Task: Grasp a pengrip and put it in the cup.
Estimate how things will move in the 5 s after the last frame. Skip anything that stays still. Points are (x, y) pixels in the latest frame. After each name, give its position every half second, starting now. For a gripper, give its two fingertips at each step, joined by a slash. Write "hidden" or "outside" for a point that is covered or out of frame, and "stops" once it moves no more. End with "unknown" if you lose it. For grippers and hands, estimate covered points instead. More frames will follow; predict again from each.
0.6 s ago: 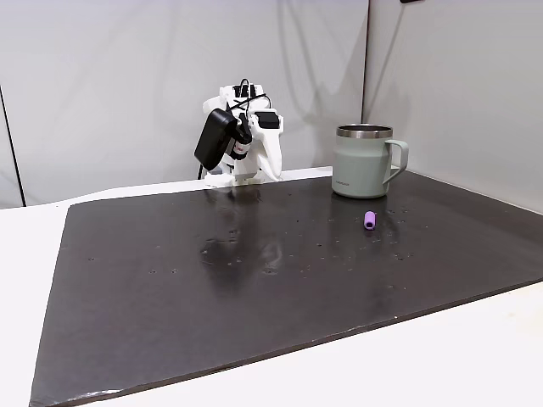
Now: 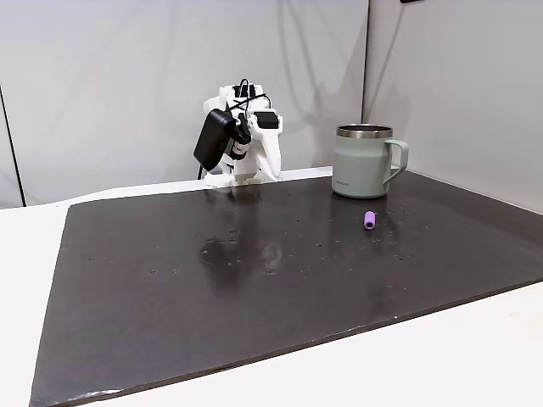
purple pen grip: (370, 220) (370, 220) (370, 220) (370, 220) (370, 220) (369, 220) (365, 219) (355, 187) (359, 134) (374, 102) (371, 107)
white robot gripper: (276, 181)/(278, 177) (283, 164)/(287, 159) (291, 148)/(296, 142) (326, 174)/(352, 162) (349, 204)/(379, 197) (358, 221)/(385, 217) (359, 221)/(374, 218) (350, 188)/(360, 186) (354, 136)/(363, 132) (369, 106)/(377, 99) (365, 111)/(375, 104)

